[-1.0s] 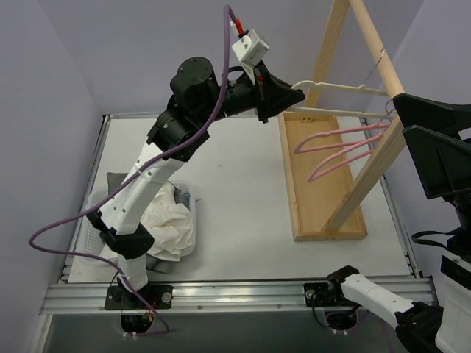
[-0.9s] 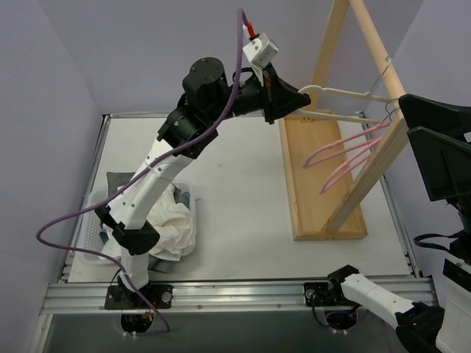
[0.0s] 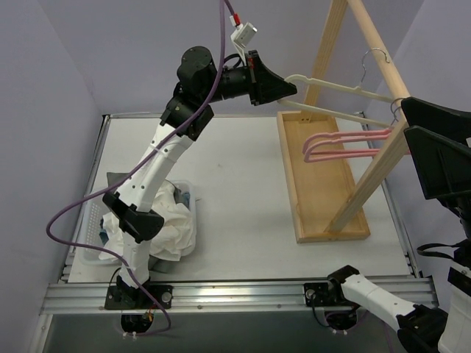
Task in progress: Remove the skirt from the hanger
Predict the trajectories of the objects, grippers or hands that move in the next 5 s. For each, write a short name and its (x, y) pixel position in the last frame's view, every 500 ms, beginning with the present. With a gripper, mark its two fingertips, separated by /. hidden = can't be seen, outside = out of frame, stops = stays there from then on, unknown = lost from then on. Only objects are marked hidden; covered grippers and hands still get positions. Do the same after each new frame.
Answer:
cream plastic hanger: (352, 101) (340, 119) (327, 107) (331, 103) (327, 92) (336, 86) (347, 95) (360, 107) (359, 91) (373, 90) (374, 88)
pink plastic hanger: (378, 138) (379, 140) (379, 141) (378, 142) (378, 142) (378, 142) (380, 144) (382, 147) (383, 143) (380, 138) (397, 127)
pink plastic hanger: (381, 152) (382, 151) (382, 152) (381, 152) (382, 153) (382, 153) (382, 154) (383, 155) (384, 151) (384, 148) (401, 138)
robot's left gripper: (297, 88)/(297, 88) (301, 104)/(301, 105) (284, 87)/(285, 87) (311, 107)/(312, 107) (310, 106)/(311, 107) (327, 106)/(328, 106) (340, 116)/(341, 116) (341, 119)/(355, 129) (315, 119)/(348, 142) (183, 119)/(224, 129) (148, 161)/(180, 163)
robot's right gripper: (405, 112)/(402, 91) (397, 111)/(395, 91) (398, 115)/(396, 95) (399, 116)/(396, 96) (409, 121)/(405, 100) (412, 122)/(408, 101) (414, 124)/(408, 103) (422, 128)/(416, 107) (369, 120)/(375, 105) (291, 113)/(313, 111) (249, 141)/(272, 142)

